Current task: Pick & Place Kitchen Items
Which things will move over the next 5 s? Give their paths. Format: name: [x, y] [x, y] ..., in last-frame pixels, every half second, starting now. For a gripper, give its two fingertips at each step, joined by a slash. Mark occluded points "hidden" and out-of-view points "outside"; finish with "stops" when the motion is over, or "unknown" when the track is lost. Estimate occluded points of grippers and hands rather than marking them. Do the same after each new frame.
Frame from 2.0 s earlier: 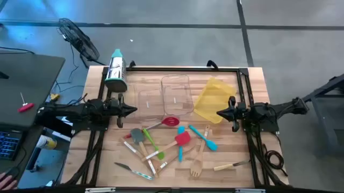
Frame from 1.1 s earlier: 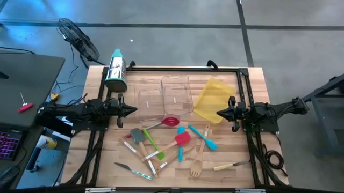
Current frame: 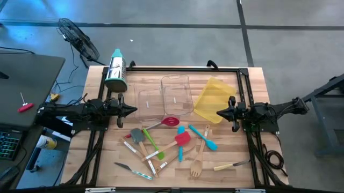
robot's right gripper: [216, 113]/[216, 113] [216, 113]/[216, 113] [216, 113]/[216, 113] [218, 111]/[218, 111] [219, 105]/[219, 104] [223, 111]/[223, 101] [212, 114]/[212, 104] [187, 125]/[185, 115] [174, 135]/[172, 126] [167, 147]/[164, 138] [169, 158]/[166, 149]

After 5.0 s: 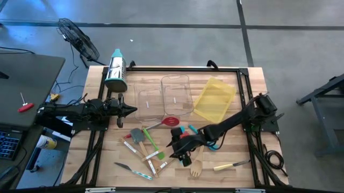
red spatula with wooden handle: [168, 146] [168, 146] [168, 146] [168, 146] [167, 147] [167, 147] [166, 147] [157, 158] [147, 172] [144, 168] [145, 159]
robot's left gripper: [138, 110]/[138, 110] [138, 110]/[138, 110] [138, 110]/[138, 110] [138, 110]/[138, 110] [138, 110]/[138, 110] [138, 110]/[138, 110] [138, 110]/[138, 110] [138, 110]/[138, 110] [138, 110]/[138, 110] [138, 112]/[138, 112] [126, 121]/[126, 121]
robot's right gripper: [169, 158]/[166, 149] [167, 155]/[165, 146] [168, 153]/[166, 145] [168, 150]/[166, 142] [167, 150]/[166, 142] [168, 149]/[167, 147] [166, 149]/[166, 146] [156, 161]/[156, 159] [150, 173]/[149, 171] [143, 171]/[142, 168] [145, 162]/[144, 160]

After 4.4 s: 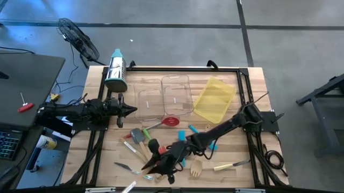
red spatula with wooden handle: [144, 170] [145, 161] [147, 151] [148, 142] [147, 138] [152, 149] [156, 165] [155, 167] [151, 153] [147, 135] [147, 132]
robot's left gripper: [138, 110]/[138, 110] [132, 119]/[132, 119] [129, 104]/[126, 111] [118, 91]/[111, 102] [113, 114]/[106, 129] [149, 125]/[144, 138] [150, 131]/[144, 145] [150, 132]/[143, 148] [146, 135]/[139, 152] [148, 125]/[144, 143] [149, 121]/[148, 139]
robot's right gripper: [143, 172]/[142, 169] [145, 164]/[143, 162] [147, 157]/[146, 154] [147, 141]/[146, 138] [147, 138]/[146, 135] [151, 145]/[150, 142] [160, 160]/[158, 157] [160, 166]/[158, 163] [152, 145]/[151, 142] [150, 130]/[151, 126] [150, 129]/[150, 126]

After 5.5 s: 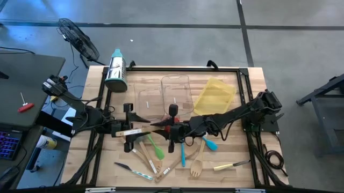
red spatula with wooden handle: [147, 130] [147, 128] [148, 124] [146, 110] [139, 99] [135, 96] [139, 96] [141, 97] stops
robot's left gripper: [151, 124]/[151, 133] [152, 127]/[152, 130] [152, 123]/[152, 127] [149, 108]/[151, 111] [142, 96]/[144, 99] [138, 88]/[140, 91] [146, 87]/[148, 89] [147, 89]/[148, 91] [145, 86]/[146, 87] [147, 88]/[148, 90] [146, 91]/[147, 92]
robot's right gripper: [150, 129]/[151, 126] [151, 131]/[151, 125] [154, 133]/[156, 119] [172, 107]/[180, 99] [174, 108]/[181, 100] [174, 108]/[182, 100] [172, 109]/[179, 101] [172, 109]/[179, 100] [172, 110]/[179, 101] [174, 110]/[180, 101] [175, 111]/[181, 102]

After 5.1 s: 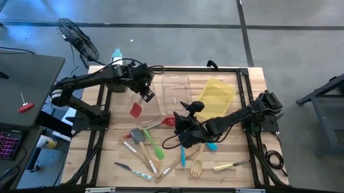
red spatula with wooden handle: [142, 97] [144, 95] [142, 93] [148, 97] [147, 101] [145, 102] [144, 103] [144, 103] stops
clear plastic container: [143, 101] [145, 100] [146, 100] [146, 100] [144, 101] [141, 102] [139, 102] [137, 103] [137, 103] stops
robot's left gripper: [148, 90]/[149, 91] [149, 88]/[150, 90] [147, 87]/[149, 89] [154, 93]/[155, 95] [150, 99]/[151, 100] [148, 101]/[149, 103] [146, 101]/[147, 102] [144, 100]/[146, 101] [144, 99]/[146, 101] [143, 96]/[145, 98] [145, 99]/[147, 101]

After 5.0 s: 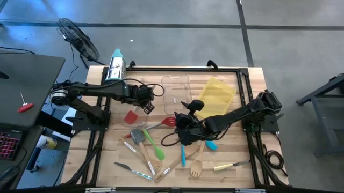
robot's left gripper: [145, 99]/[147, 101] [144, 97]/[147, 101] [145, 94]/[149, 98] [145, 114]/[146, 120] [143, 140]/[140, 146] [149, 141]/[145, 146] [152, 141]/[147, 146] [154, 141]/[150, 145] [155, 140]/[151, 145] [154, 140]/[150, 144] [155, 136]/[151, 141]
robot's right gripper: [176, 111]/[182, 102] [176, 111]/[182, 102] [175, 112]/[181, 102] [174, 115]/[179, 105] [168, 133]/[170, 121] [169, 149]/[168, 137] [171, 158]/[167, 145] [172, 160]/[168, 147] [170, 161]/[166, 148] stops

